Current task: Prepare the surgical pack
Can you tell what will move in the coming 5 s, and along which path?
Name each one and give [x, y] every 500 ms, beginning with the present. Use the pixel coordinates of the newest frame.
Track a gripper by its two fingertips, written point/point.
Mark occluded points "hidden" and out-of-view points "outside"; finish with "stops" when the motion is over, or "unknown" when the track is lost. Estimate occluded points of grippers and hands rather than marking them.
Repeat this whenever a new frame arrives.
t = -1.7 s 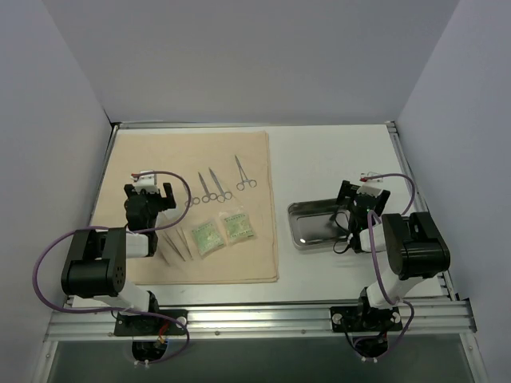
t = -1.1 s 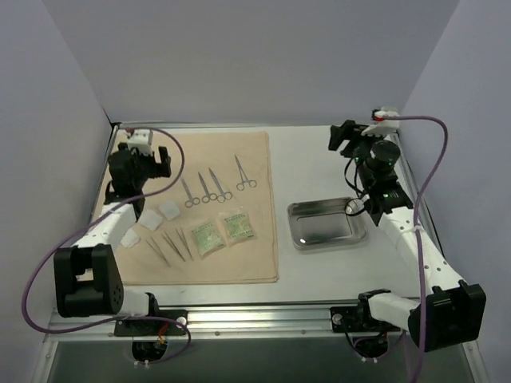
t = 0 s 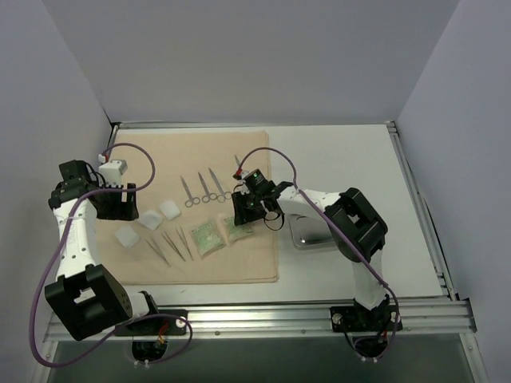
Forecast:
green printed packet: [238, 227] [254, 207] [282, 203] [310, 211] [306, 218] [306, 222] [307, 225] [307, 227] [307, 227] hidden hidden
green printed packet: [207, 237] [207, 237] [207, 237] [207, 237] [207, 237] [207, 237] [207, 237] [207, 237] [208, 234] [210, 227] [211, 221]
robot's left gripper: [116, 213]/[138, 215] [116, 212]/[138, 213] [117, 205]/[139, 207] [117, 205]/[139, 207] [117, 205]/[139, 207] [120, 206]/[141, 209] [191, 218]/[202, 231] [196, 221]/[206, 231] [205, 228]/[205, 228] [206, 205]/[206, 205] [209, 213]/[209, 213]
robot's right gripper: [236, 223]/[245, 221] [241, 215]/[243, 215] [310, 197]/[312, 197] [314, 211]/[317, 211] [310, 215]/[312, 215] [306, 212]/[321, 210] [297, 198]/[312, 197] [290, 204]/[305, 203] [284, 204]/[299, 203] [237, 208]/[256, 204] [217, 218]/[230, 210]

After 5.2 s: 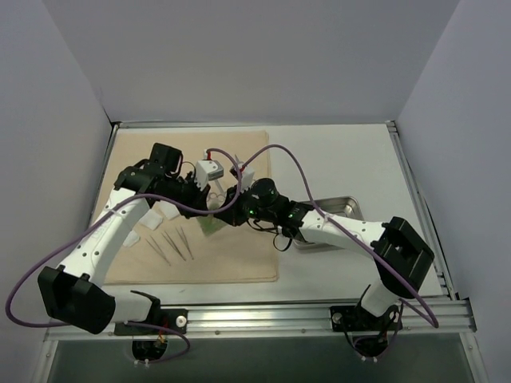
green printed packet: [211, 220] [284, 183] [328, 209] [329, 217] [330, 221] stops
robot's left gripper: [208, 214]/[208, 214] [187, 184]/[205, 203] [183, 185]/[202, 203] [182, 186]/[201, 203] [181, 186]/[201, 203] [181, 186]/[201, 203] [151, 190]/[173, 200] [102, 212]/[121, 211] [99, 235]/[114, 230] [113, 234]/[122, 230] [118, 232]/[125, 230]
robot's right gripper: [215, 214]/[217, 213] [288, 182]/[291, 182] [333, 206]/[336, 206] [334, 214]/[336, 214] [327, 217]/[343, 218] [335, 209]/[344, 210] [325, 213]/[338, 214] [312, 179]/[328, 180] [267, 188]/[281, 187] [245, 183]/[260, 180] [250, 181]/[265, 178]

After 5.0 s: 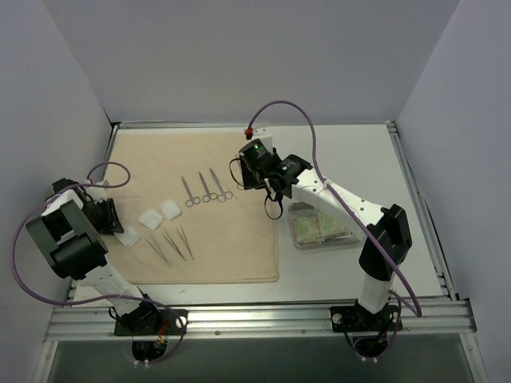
white gauze pad: [128, 236] [130, 236] [131, 234] [125, 225] [140, 218] [152, 215] [155, 211] [156, 208] [159, 214] [153, 217] [152, 219]
robot's left gripper: [117, 232]/[124, 230] [124, 231]/[129, 230] [127, 230]/[127, 230] [125, 221]/[125, 221] [129, 216]/[129, 216] [157, 212]/[157, 212] [152, 201]/[152, 201] [155, 199]/[155, 199] [157, 206]/[157, 206] [146, 208]/[146, 208] [142, 215]/[150, 213]
robot's right gripper: [249, 180]/[264, 178] [253, 180]/[268, 177] [254, 178]/[269, 175] [250, 186]/[265, 184] [243, 194]/[257, 190] [242, 200]/[256, 197] stops

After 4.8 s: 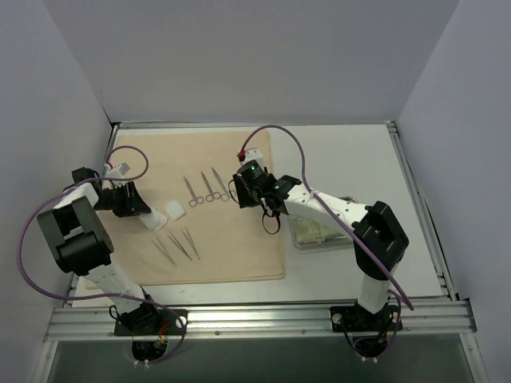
white gauze pad: [151, 219] [154, 219] [156, 219] [157, 217] [158, 213] [162, 209] [169, 206] [172, 205] [173, 205] [174, 205] [184, 190]
white gauze pad: [155, 219] [155, 219] [156, 219] [158, 219] [159, 216] [163, 214] [169, 211] [172, 209] [173, 209] [174, 209] [184, 193]
robot's left gripper: [144, 212]/[150, 210] [150, 216]/[158, 215] [153, 214]/[158, 214] [156, 213]/[156, 213] [157, 209]/[157, 209] [162, 203]/[163, 203] [168, 203]/[169, 203] [170, 202]/[170, 202] [170, 203]/[171, 203] [174, 204]/[174, 205] [165, 188]/[175, 197]
robot's right gripper: [242, 199]/[256, 195] [242, 199]/[256, 195] [241, 198]/[255, 194] [241, 198]/[255, 194] [215, 196]/[231, 190] [179, 208]/[195, 198] [166, 207]/[177, 198] [170, 213]/[173, 211] [170, 216]/[178, 208] [173, 212]/[176, 208] [181, 209]/[182, 207]

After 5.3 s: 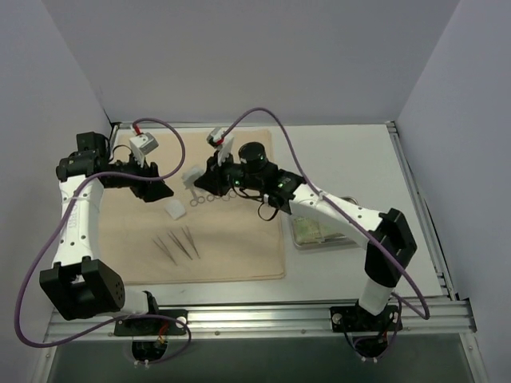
white gauze pad: [192, 176] [318, 189] [344, 207] [349, 212] [354, 215] [354, 215] [353, 215] [350, 216] stops
white gauze pad: [192, 179] [318, 191] [345, 209] [350, 213] [355, 217] [355, 217] [355, 217] [352, 218] stops
robot's right gripper: [197, 182]/[199, 180] [322, 191]/[324, 191] [348, 211]/[351, 211] [350, 217]/[353, 217] [345, 216]/[359, 215] [350, 212]/[364, 211] [356, 214]/[364, 213] [349, 212]/[356, 212] [349, 215]/[358, 214] [350, 215]/[356, 215] [351, 216]/[353, 216]

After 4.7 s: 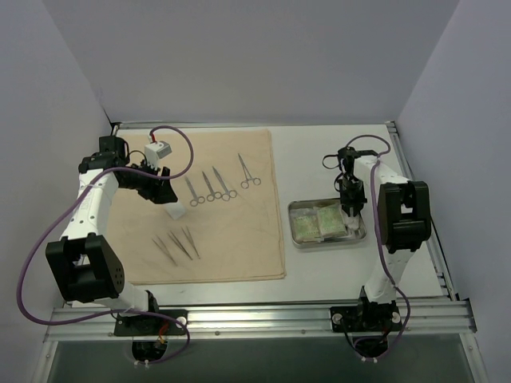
robot's left gripper: [168, 192]/[178, 199] [168, 192]/[178, 199] [168, 192]/[178, 199] [168, 192]/[178, 199] [167, 192]/[177, 198] [167, 192]/[177, 198] [165, 192]/[175, 198] [151, 191]/[164, 194] [163, 200]/[174, 201] [168, 204]/[176, 205] [172, 209]/[173, 210]
robot's right gripper: [350, 216]/[355, 216] [350, 216]/[355, 216] [348, 205]/[351, 205] [348, 218]/[351, 218] [354, 219]/[356, 219] [351, 212]/[354, 212] [346, 213]/[349, 213] [344, 201]/[348, 201] [346, 202]/[350, 202] stops

